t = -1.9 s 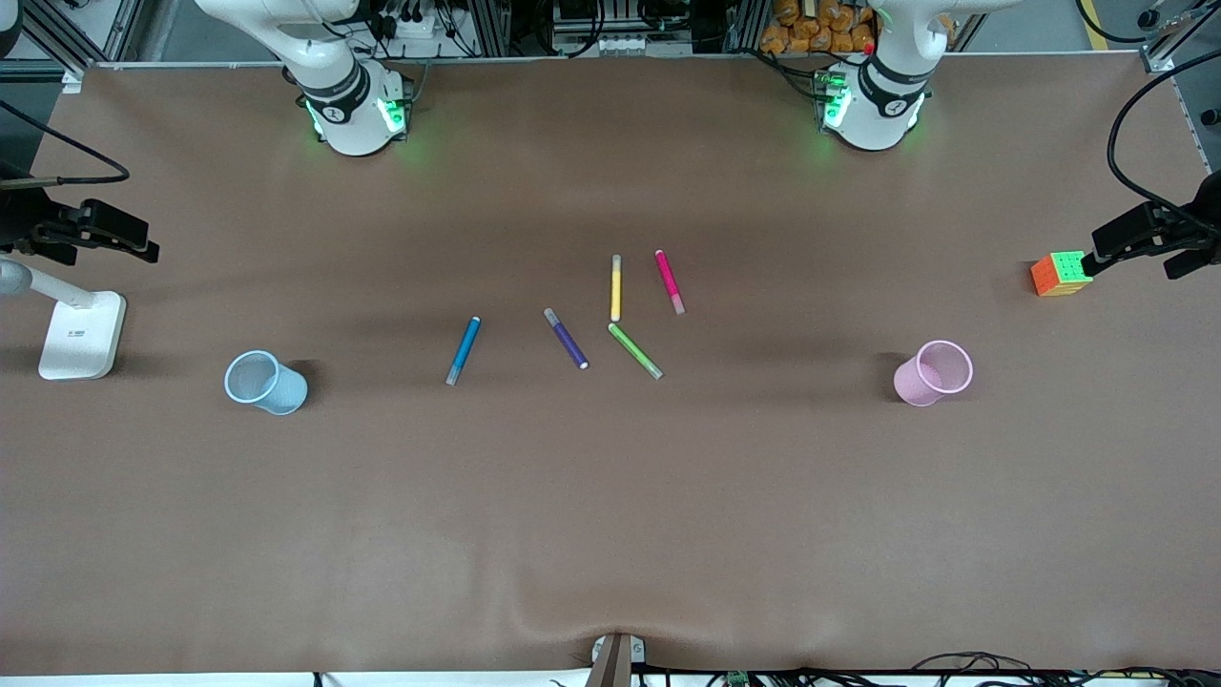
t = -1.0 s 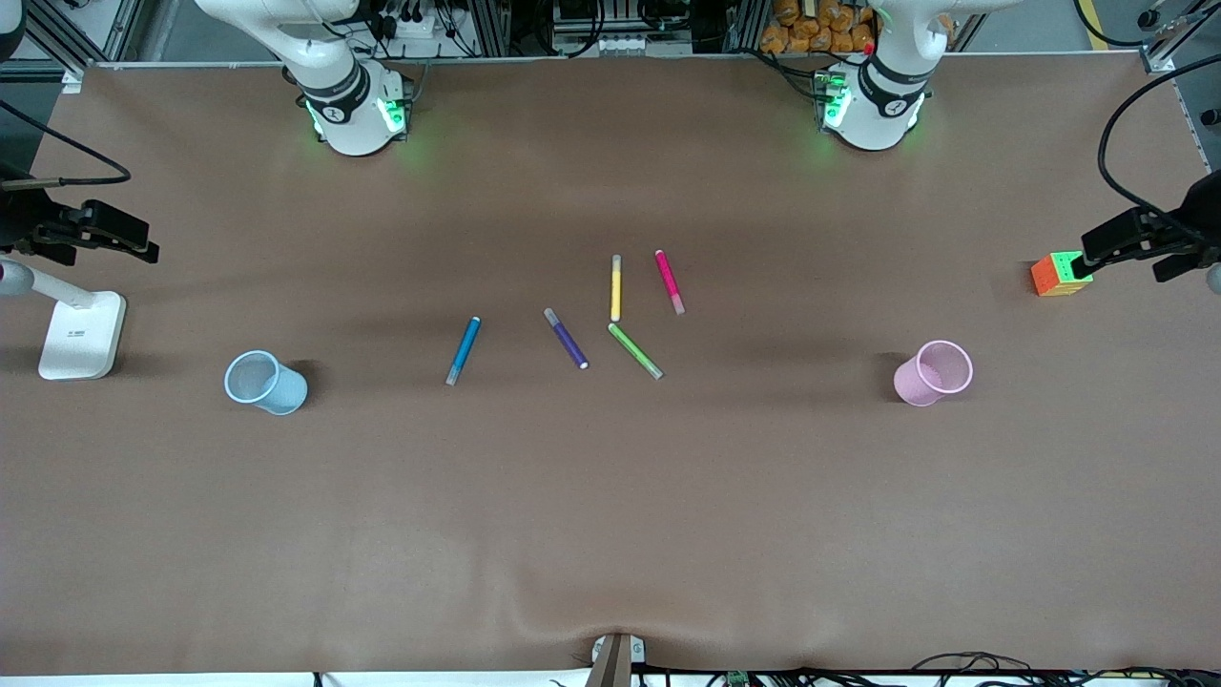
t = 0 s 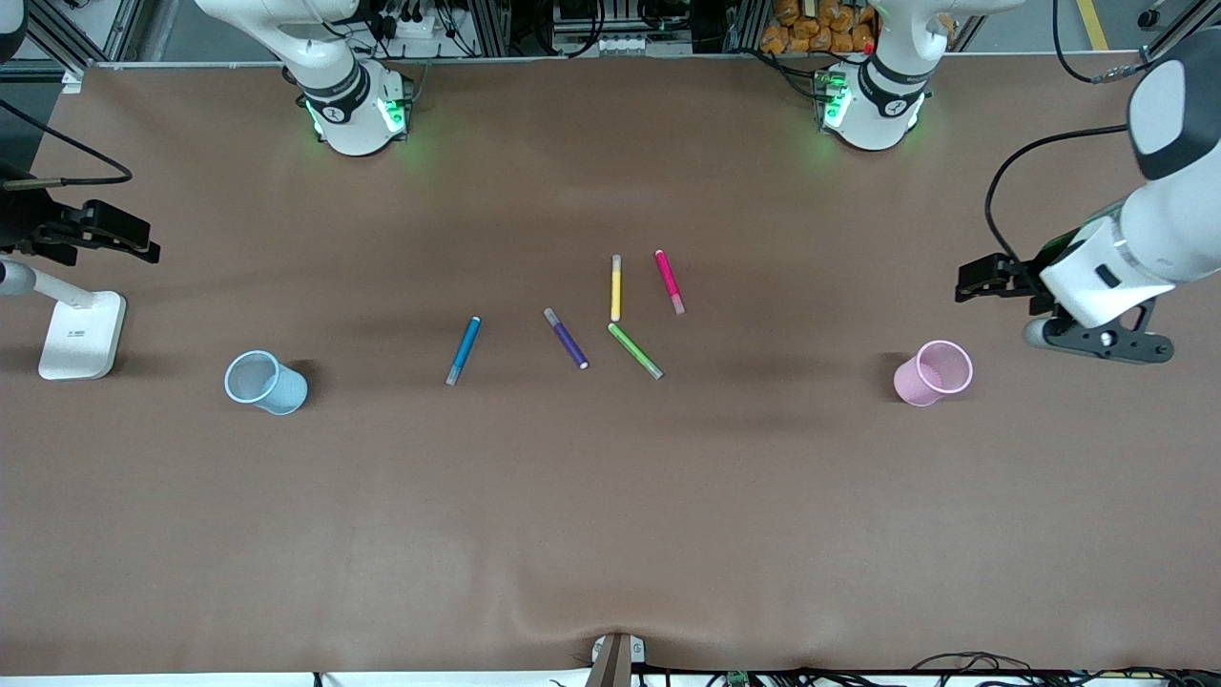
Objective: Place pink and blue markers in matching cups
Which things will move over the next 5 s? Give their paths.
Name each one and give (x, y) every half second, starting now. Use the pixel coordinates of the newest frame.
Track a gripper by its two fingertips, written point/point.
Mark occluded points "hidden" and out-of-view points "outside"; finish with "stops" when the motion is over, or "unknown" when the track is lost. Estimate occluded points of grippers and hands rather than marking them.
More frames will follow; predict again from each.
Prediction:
robot's left gripper: (961, 299)/(1030, 310) (903, 318)/(967, 323) (843, 333)/(904, 329) (790, 343)/(846, 333) (730, 342)/(781, 330) (685, 333)/(734, 320) (674, 331)/(720, 317) (666, 321)/(705, 310) (663, 317)/(696, 307) (667, 315)/(693, 308) (666, 310)/(682, 305)
robot's right gripper: (78, 258)/(155, 255) (78, 258)/(155, 255) (79, 258)/(155, 255) (81, 261)/(157, 258) (85, 297)/(162, 294) (77, 352)/(157, 350) (84, 369)/(163, 366) (129, 353)/(208, 342) (224, 372)/(289, 355) (304, 397)/(363, 389) (383, 383)/(437, 384)

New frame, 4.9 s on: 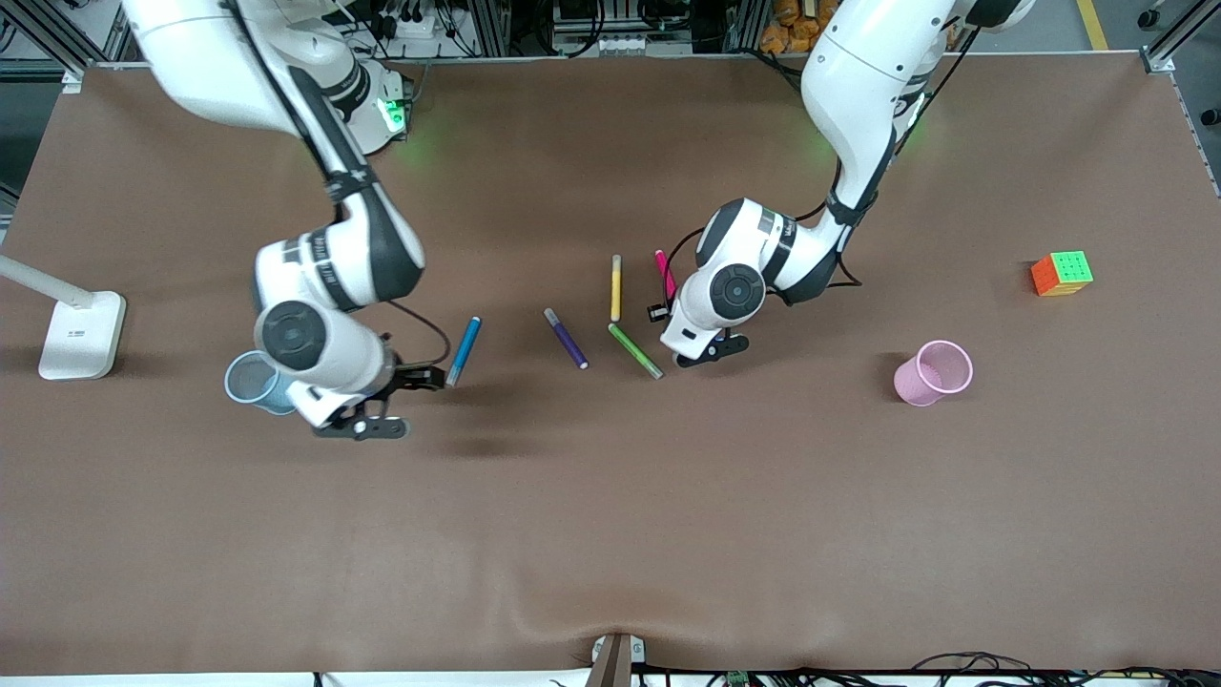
pink marker: (670, 282) (672, 290) (697, 302) (740, 316) (794, 337) hidden hidden hidden hidden hidden (935, 382)
blue marker: (464, 351) (464, 351) (464, 351) (464, 351) (462, 353) (403, 376) (334, 389) (262, 382) (239, 382) stops
robot's left gripper: (666, 311)/(683, 306) (670, 310)/(678, 308) (703, 326)/(711, 323) (754, 346)/(763, 343) (810, 369)/(819, 366) (886, 389)/(897, 387) (948, 404)/(961, 403) (968, 420)/(980, 420) (946, 401)/(957, 402) stops
robot's right gripper: (374, 384)/(429, 385) (413, 376)/(463, 380) (435, 370)/(483, 377) (438, 371)/(478, 377) (454, 375)/(463, 376) (408, 405)/(418, 405) (321, 421)/(332, 418) (247, 410)/(258, 405) (252, 410)/(262, 403) (250, 408)/(257, 399) (243, 402)/(249, 392)

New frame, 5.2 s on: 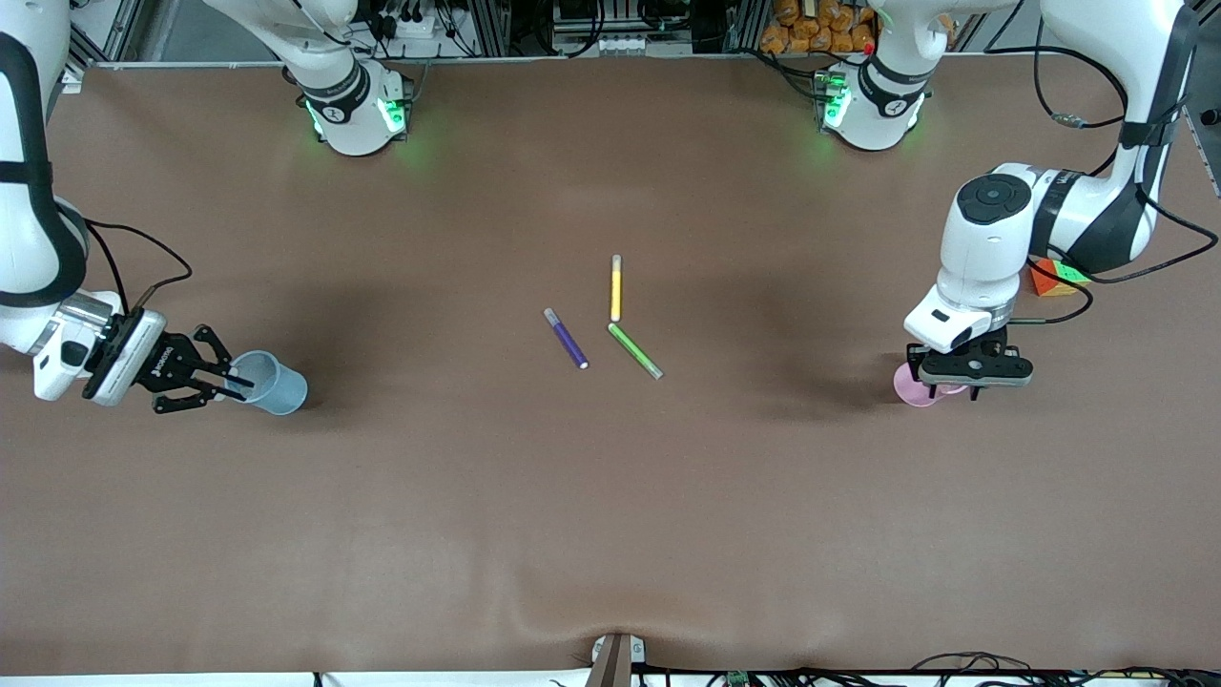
blue marker: (248, 385) (261, 385) (274, 385) stops
robot's left gripper: (937, 396)/(973, 397) (927, 399)/(993, 400) (913, 393)/(979, 384) (925, 357)/(996, 346) (933, 343)/(1007, 334) (934, 343)/(1008, 335) (959, 347)/(1034, 339) (1046, 276)/(1128, 269) (1074, 235)/(1157, 233) (1059, 239)/(1140, 238) (1055, 242)/(1136, 241)
robot's right gripper: (246, 397)/(251, 387) (259, 392)/(266, 376) (230, 406)/(256, 354) (200, 387)/(241, 338) (163, 341)/(218, 307) (136, 295)/(201, 279) (73, 254)/(144, 248) (82, 240)/(152, 241) (83, 240)/(159, 239) (76, 240)/(152, 240) (64, 234)/(142, 234)

